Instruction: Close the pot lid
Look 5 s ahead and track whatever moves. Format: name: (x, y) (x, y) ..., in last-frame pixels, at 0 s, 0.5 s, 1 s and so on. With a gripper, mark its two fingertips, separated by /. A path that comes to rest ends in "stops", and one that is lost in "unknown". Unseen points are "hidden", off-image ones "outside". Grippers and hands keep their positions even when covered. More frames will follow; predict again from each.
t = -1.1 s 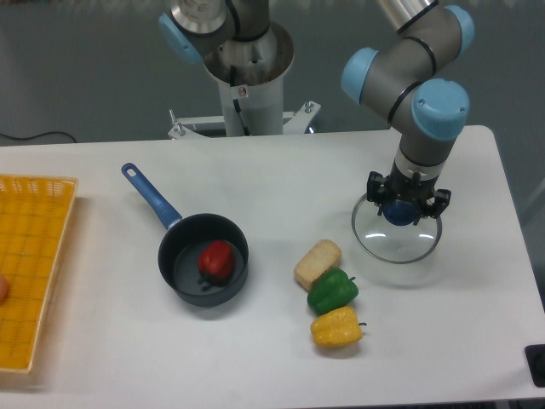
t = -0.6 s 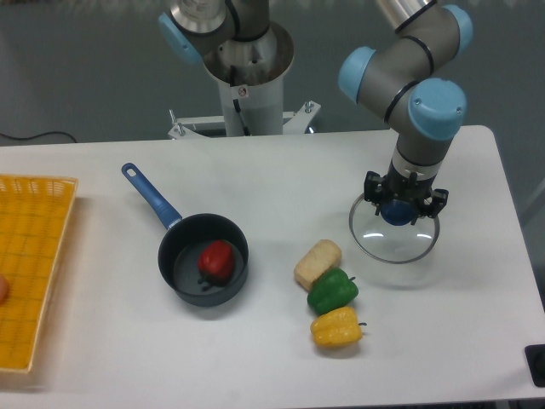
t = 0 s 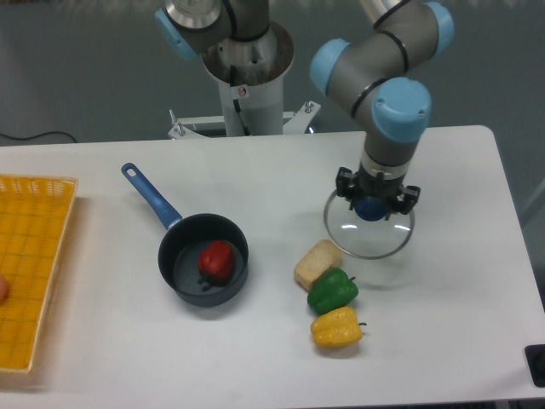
glass pot lid with blue knob: (369, 222) (329, 227) (291, 232) (256, 235) (227, 235) (210, 235) (204, 241) (202, 245) (202, 249) stops
gripper: (386, 215)/(360, 208) (341, 219)/(315, 212) (301, 227)/(276, 219) (268, 229)/(244, 220) (236, 229)/(212, 220) (215, 234)/(191, 225) (211, 238)/(188, 229) (211, 243)/(188, 235) (211, 246)/(187, 237) (211, 251)/(187, 243) (209, 250)/(186, 242)

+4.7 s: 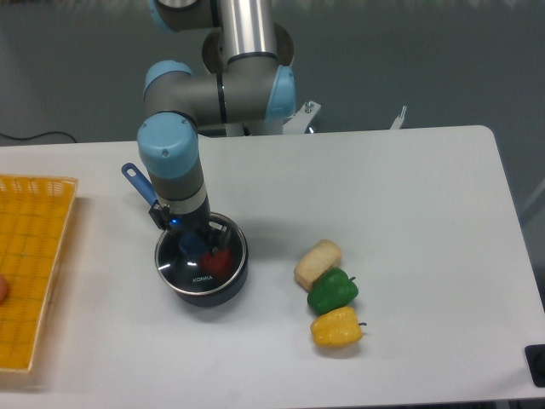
gripper: (209, 251)/(186, 243) (209, 250)/(186, 242) (210, 249)/(187, 241) (210, 249)/(187, 241) (213, 251)/(184, 241) (214, 251)/(184, 241) (216, 251)/(184, 240) (221, 251)/(179, 237) (234, 252)/(195, 232) (272, 254)/(231, 233) (338, 251)/(311, 213)

